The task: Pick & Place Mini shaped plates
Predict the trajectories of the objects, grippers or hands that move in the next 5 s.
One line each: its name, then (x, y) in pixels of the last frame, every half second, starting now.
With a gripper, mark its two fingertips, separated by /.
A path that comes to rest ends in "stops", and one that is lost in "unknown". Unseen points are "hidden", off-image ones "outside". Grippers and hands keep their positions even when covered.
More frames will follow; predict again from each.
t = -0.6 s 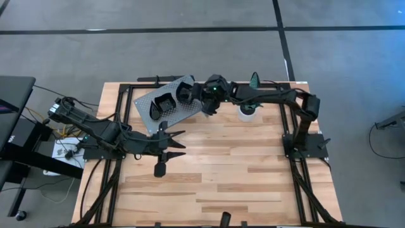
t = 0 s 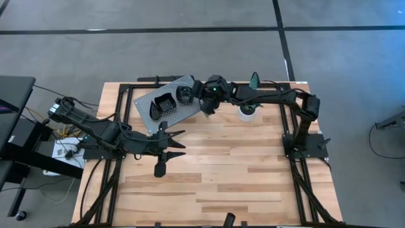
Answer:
robot's left gripper: (186, 147)/(186, 153) (185, 145)/(185, 150) (156, 125)/(156, 130) (155, 130)/(155, 134) (153, 132)/(152, 136) (155, 134)/(155, 139) (158, 137)/(158, 141) stops
robot's right gripper: (193, 97)/(191, 95) (198, 109)/(196, 107) (241, 111)/(241, 107) (250, 121)/(250, 118) (256, 125)/(256, 123) (253, 126)/(253, 123) stops

